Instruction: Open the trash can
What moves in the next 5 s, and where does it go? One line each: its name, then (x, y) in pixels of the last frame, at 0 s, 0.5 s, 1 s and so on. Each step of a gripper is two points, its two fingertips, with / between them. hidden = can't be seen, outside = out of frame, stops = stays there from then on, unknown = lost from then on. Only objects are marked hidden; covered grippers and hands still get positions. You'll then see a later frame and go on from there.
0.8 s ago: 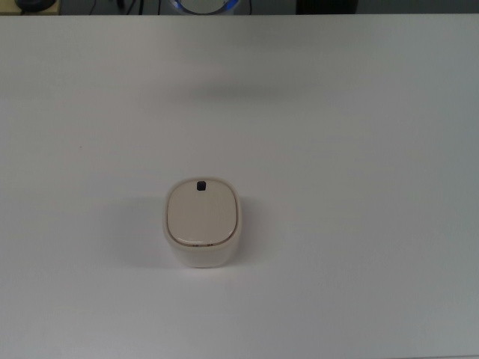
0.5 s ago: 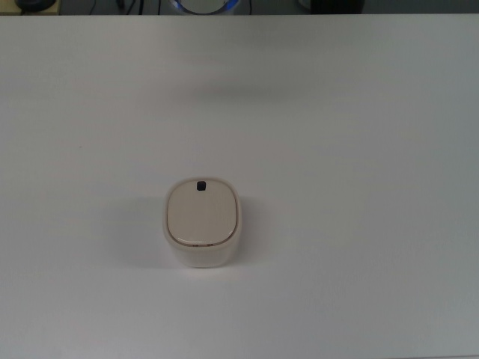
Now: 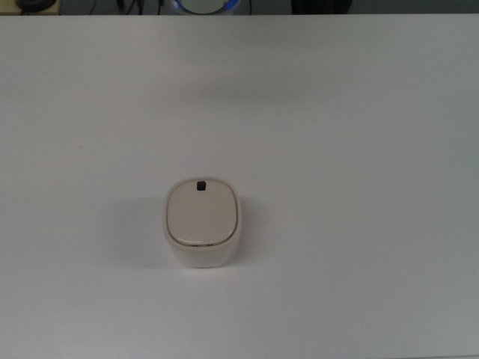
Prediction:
black robot gripper: outside outside (176, 95)/(182, 94) (195, 167)/(200, 166) (193, 190)/(198, 189) (192, 194)/(197, 193) (192, 175)/(197, 174) (176, 123)/(192, 122) (133, 66)/(175, 63) (115, 44)/(173, 40) (101, 27)/(171, 24)

